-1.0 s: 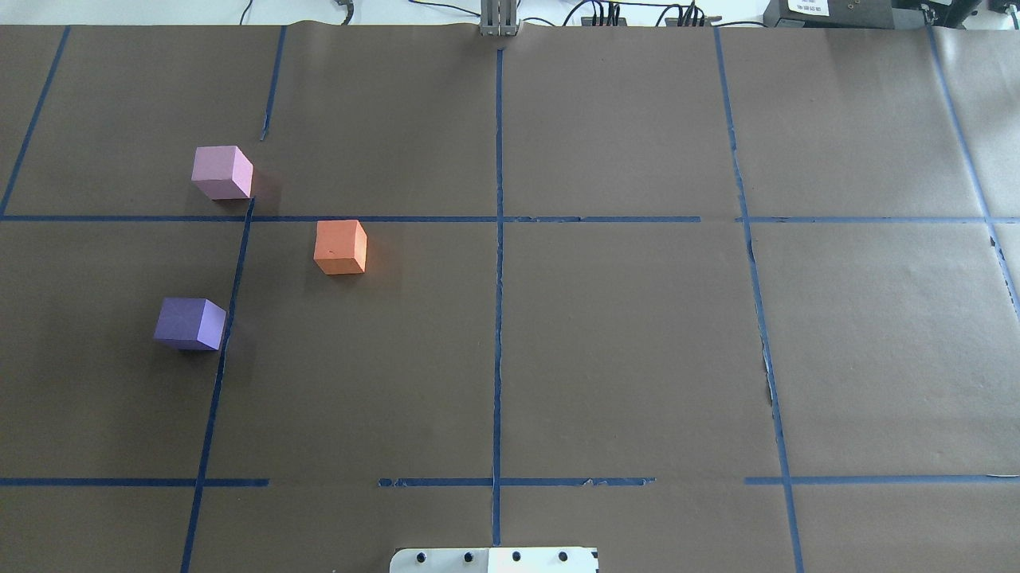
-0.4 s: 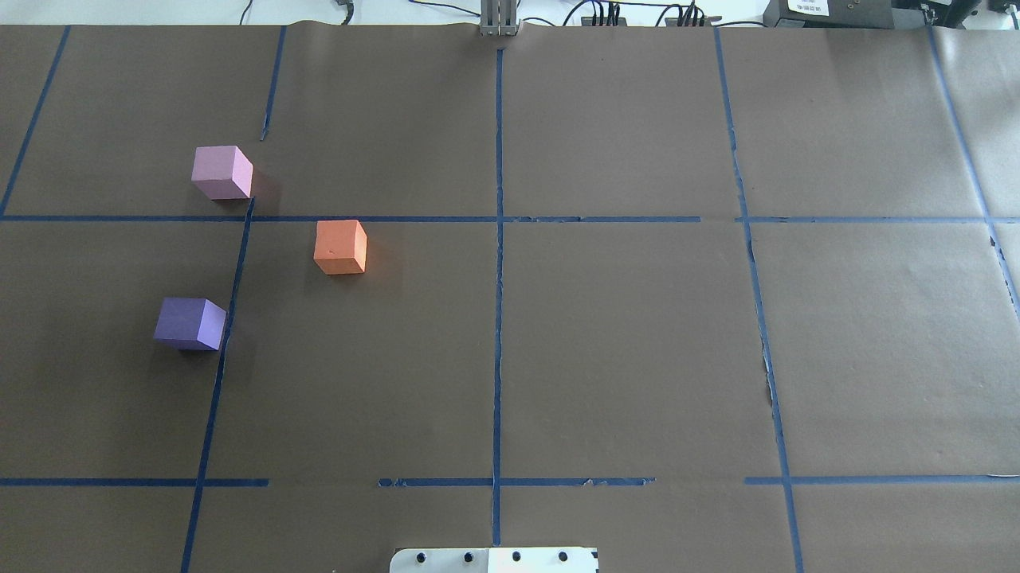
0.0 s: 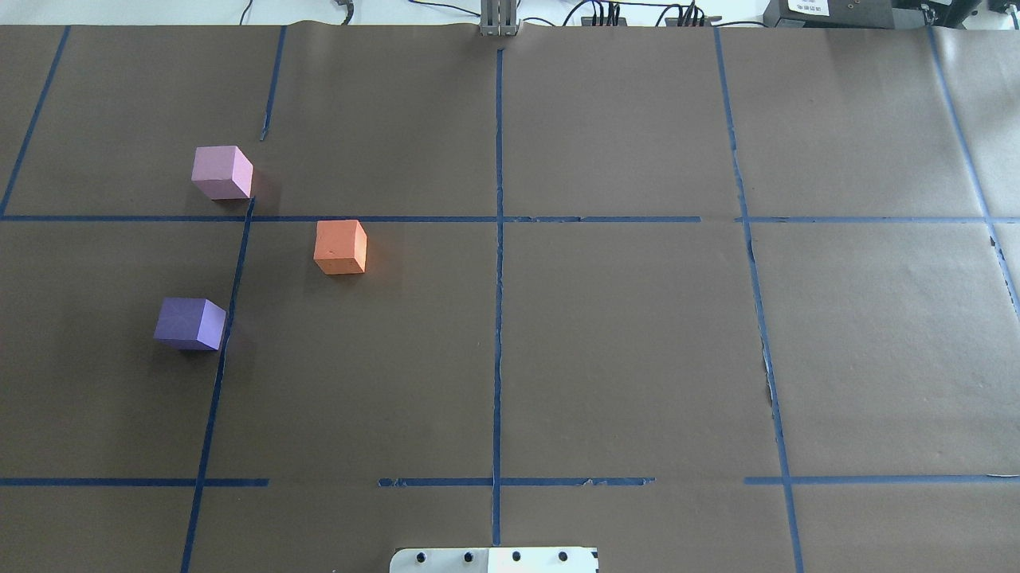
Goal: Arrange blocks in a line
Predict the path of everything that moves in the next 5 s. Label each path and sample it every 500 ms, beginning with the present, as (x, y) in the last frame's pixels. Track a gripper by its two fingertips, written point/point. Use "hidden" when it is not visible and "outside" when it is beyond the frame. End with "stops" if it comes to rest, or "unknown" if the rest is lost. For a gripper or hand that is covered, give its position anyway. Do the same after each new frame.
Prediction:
orange block: (341, 247) (341, 247) (341, 247) (341, 247) (341, 247) (341, 247) (341, 247) (343, 243) (329, 220) (215, 229) (202, 247)
robot's left gripper: outside outside (50, 171)/(108, 176) (243, 202)/(301, 201) (298, 232)/(358, 227) (309, 249)/(367, 246) (310, 256)/(366, 253) (328, 257)/(369, 255) (285, 208)/(320, 208) (193, 241)/(229, 242) (186, 256)/(220, 257)

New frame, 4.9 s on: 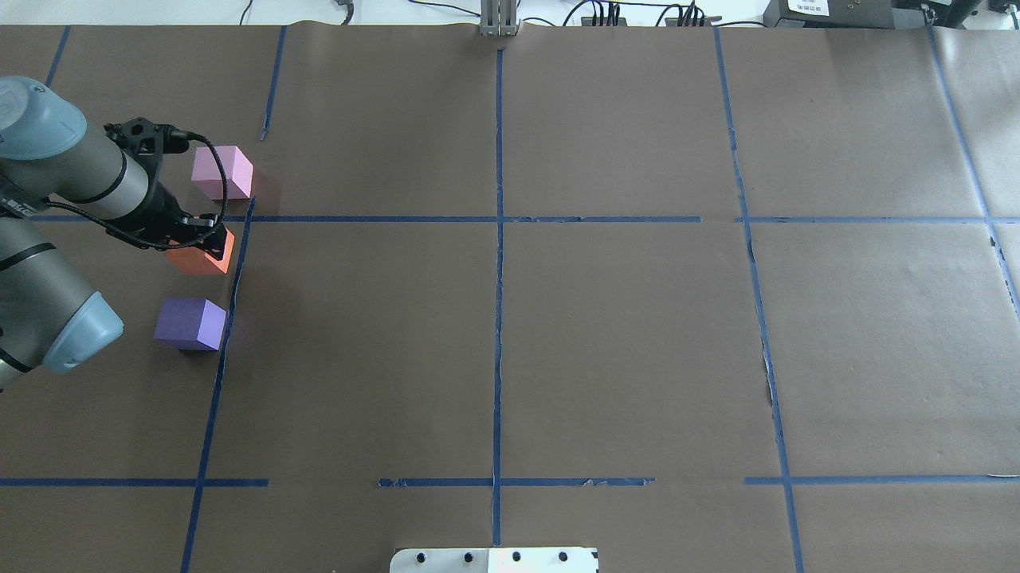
robot's left gripper: (185, 256)/(219, 257) (192, 257)/(224, 258) (194, 257)/(227, 257) (194, 257)/(226, 258) (171, 236)/(227, 236) (109, 164)/(173, 160) outside/(40, 108) outside outside outside outside

